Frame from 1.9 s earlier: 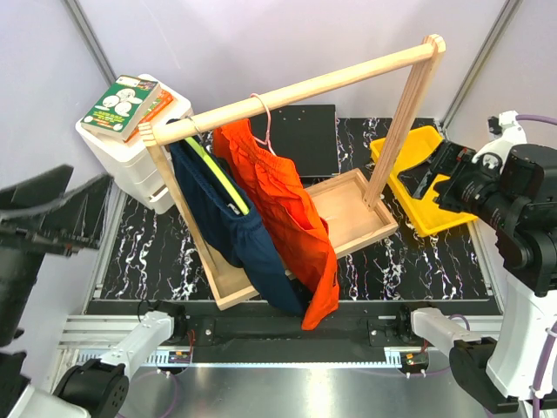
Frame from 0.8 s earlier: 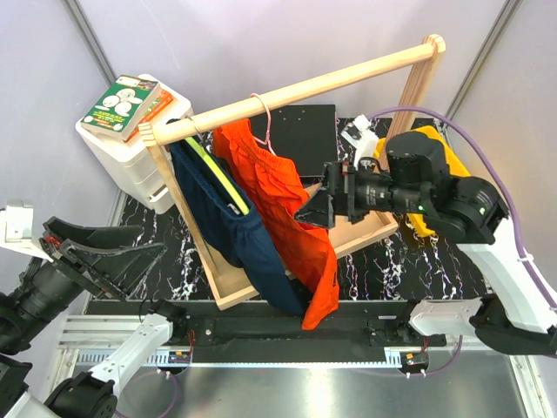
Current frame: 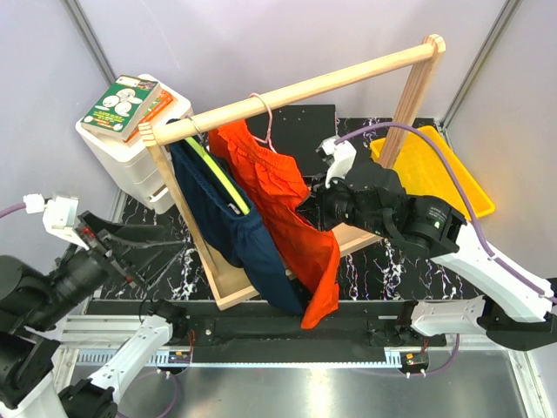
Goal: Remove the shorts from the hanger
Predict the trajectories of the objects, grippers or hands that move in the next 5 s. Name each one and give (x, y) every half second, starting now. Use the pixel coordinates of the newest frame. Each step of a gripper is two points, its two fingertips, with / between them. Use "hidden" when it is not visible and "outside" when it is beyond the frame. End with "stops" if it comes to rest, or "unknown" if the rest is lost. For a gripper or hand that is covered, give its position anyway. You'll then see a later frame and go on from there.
orange shorts: (280, 213) (280, 201) (290, 193) (306, 207) (330, 221) (338, 226) (326, 228) (327, 230) stops
pink wire hanger: (265, 153) (270, 133) (290, 122) (308, 140) (333, 159) (334, 167) (313, 173) (313, 174) (310, 175) stops
robot's left gripper: (165, 225)/(185, 237) (157, 191)/(170, 228) (182, 133)/(190, 153) (222, 119)/(220, 145) (336, 131)/(359, 151) (339, 152)/(363, 168) (313, 144)/(334, 154) (329, 144)/(330, 145) (325, 145)/(326, 145) (312, 134)/(312, 134) (313, 137)/(313, 137)
robot's right gripper: (299, 208)/(300, 207) (303, 191)/(303, 191) (321, 184)/(321, 184) (340, 193)/(340, 193) (370, 220)/(370, 220) (370, 214)/(370, 214) (355, 217)/(355, 217) (350, 223)/(350, 223) (328, 202)/(360, 195) (317, 171)/(347, 177) (329, 161)/(350, 169)

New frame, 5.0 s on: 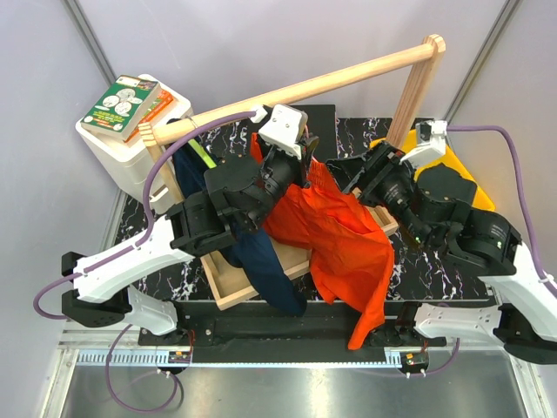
orange shorts: (327, 233) (326, 233) (320, 235) (326, 242) (332, 249) (325, 258) (318, 255) (316, 249) (326, 253) (327, 259) (326, 261)
pink wire hanger: (306, 176) (306, 176) (306, 176) (320, 176) (332, 170) (327, 165) (325, 178) (335, 209) (332, 220) (331, 228) (324, 233)
robot's left gripper: (313, 137)/(314, 137) (311, 137)/(311, 137) (301, 134)/(302, 135) (298, 133)/(298, 133) (288, 129)/(289, 129) (283, 129)/(283, 129) (290, 129)/(290, 129) (313, 150)/(313, 150) (311, 164)/(311, 165) (312, 172)/(312, 172) (306, 176)/(307, 176)
robot's right gripper: (329, 161)/(348, 169) (333, 166)/(334, 167) (343, 196)/(343, 196) (376, 242)/(376, 242) (386, 267)/(386, 267) (351, 235)/(351, 235) (326, 198)/(326, 198) (313, 177)/(313, 177) (315, 197)/(341, 202) (310, 233)/(337, 231) (306, 242)/(333, 235)

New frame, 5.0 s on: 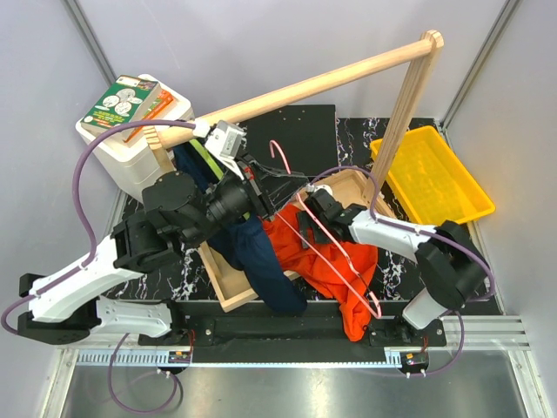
orange shorts: (326, 261) (320, 260) (362, 231) (414, 199) (439, 154) (454, 133) (436, 151) (430, 174) (427, 179) stops
pink wire hanger: (323, 233) (318, 240) (310, 240) (310, 240) (312, 245) (317, 246) (317, 246) (317, 246) (318, 244) (320, 243) (328, 241)
navy blue shorts: (238, 225) (235, 222) (235, 222) (235, 222) (235, 222) (235, 222) (235, 222) (235, 222) (235, 222) (231, 220) (219, 212)
lime green hanger: (215, 172) (212, 172) (211, 172) (211, 172) (211, 172) (211, 171) (211, 171) (211, 171) (213, 170) (212, 168) (208, 163)
robot's left gripper: (305, 177)/(305, 177) (302, 183)/(302, 183) (294, 181)/(294, 181) (294, 181)/(294, 181) (300, 188)/(300, 188) (306, 190)/(306, 190) (306, 190)/(306, 190) (306, 190)/(306, 190) (309, 190)/(309, 191) (306, 187)/(307, 187) (320, 191)/(320, 192)
robot's right gripper: (307, 242)/(333, 236) (330, 231)/(331, 231) (397, 202)/(397, 202) (462, 158)/(462, 159) (505, 93)/(506, 94) (524, 73)/(525, 74) (477, 99)/(478, 100) (455, 143)/(457, 145) (435, 148)/(461, 165) (380, 217)/(407, 232) (354, 233)/(370, 230)

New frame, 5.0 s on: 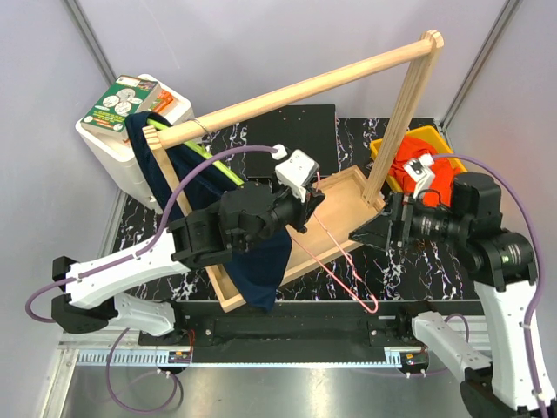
pink wire hanger: (329, 240) (333, 240) (345, 224) (370, 183) (378, 133) (392, 124) (397, 125) (400, 124) (401, 116) stops
navy blue shorts: (218, 212) (219, 212) (222, 215) (228, 222) stops
lime green hanger: (207, 163) (209, 163) (208, 165) (207, 171) (207, 172) (207, 173) (208, 173) (209, 174) (209, 174) (209, 174) (213, 172)
robot's left gripper: (321, 193)/(321, 193) (324, 194)/(324, 194) (313, 189)/(333, 205) (284, 187)/(293, 211) (247, 186)/(250, 213) (218, 183)/(222, 206) (191, 183)/(203, 199) (191, 188)/(206, 199) (171, 192)/(184, 201) (170, 196)/(184, 204) (178, 196)/(192, 204)
robot's right gripper: (351, 235)/(366, 231) (329, 261)/(336, 257) (344, 246)/(344, 246) (377, 197)/(377, 197) (367, 147)/(367, 147) (387, 144)/(387, 144) (381, 153)/(414, 163) (374, 141)/(414, 141) (250, 210)/(287, 190) (196, 256)/(234, 227) (220, 226)/(230, 221)

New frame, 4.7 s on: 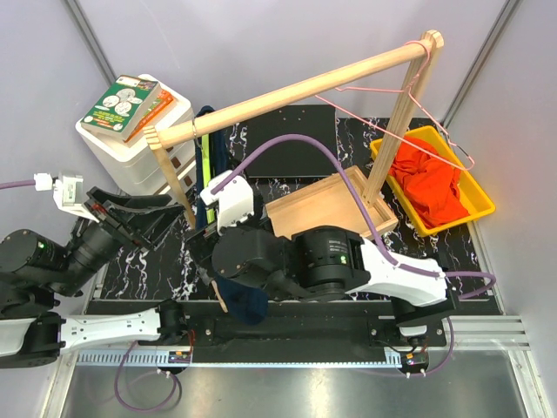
pink wire hanger: (400, 113) (402, 114) (404, 116) (403, 118) (401, 121) (401, 122) stops
navy blue shorts: (226, 222) (230, 219) (241, 210) (279, 223) (299, 240) (298, 246) (297, 245) (295, 244) stops
lime green hanger: (209, 174) (217, 169) (231, 159) (281, 171) (303, 190) (300, 197) (297, 192) (291, 188) (285, 187) stops
robot's left gripper: (172, 196)/(185, 204) (185, 196)/(200, 204) (195, 194)/(208, 202) (217, 193)/(230, 202) (276, 174)/(297, 186) (294, 169)/(310, 178) (314, 174)/(314, 174) (298, 162)/(298, 162) (292, 165)/(292, 165) (288, 163)/(288, 163) (282, 160)/(282, 160)
robot's right gripper: (198, 246)/(237, 222) (229, 221)/(235, 218) (248, 205)/(255, 201) (310, 221)/(315, 217) (332, 239)/(336, 236) (327, 247)/(331, 244) (325, 245)/(329, 242) (317, 238)/(346, 225) (337, 214)/(356, 210) (337, 212)/(339, 212) (346, 224)/(346, 224)

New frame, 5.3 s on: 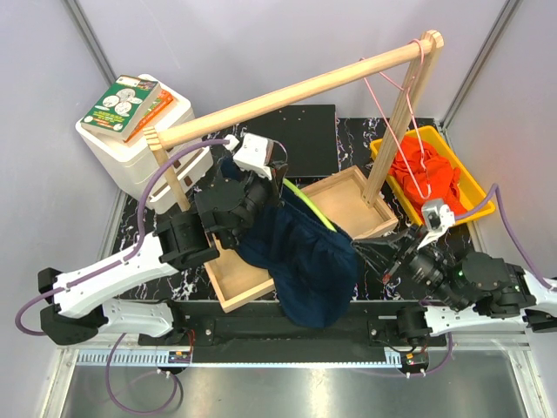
pink wire hanger: (399, 125) (399, 125) (399, 127) (399, 134) (402, 139) (405, 137) (405, 131) stops
navy blue shorts: (292, 248) (290, 250) (288, 253) (270, 259) (269, 268) (277, 264) (276, 268) (276, 267) (294, 261) (333, 251) (339, 251)
lime green hanger: (283, 192) (286, 196) (295, 192) (290, 180) (312, 207) (303, 237) (297, 243) (293, 245) stops
robot's left gripper: (281, 162)/(281, 162) (278, 163)/(278, 163) (256, 146)/(256, 146) (255, 148)/(255, 148) (276, 165)/(276, 165) (270, 183)/(270, 183) (267, 190)/(267, 190) (262, 193)/(262, 193) stops
robot's right gripper: (351, 242)/(351, 242) (350, 264)/(350, 264) (360, 272)/(360, 272) (319, 275)/(319, 275) (298, 249)/(298, 249) (280, 198)/(292, 199) (280, 259)/(305, 254) (270, 267)/(292, 256) (300, 241)/(301, 241) (352, 220)/(353, 220) (371, 225)/(371, 225)

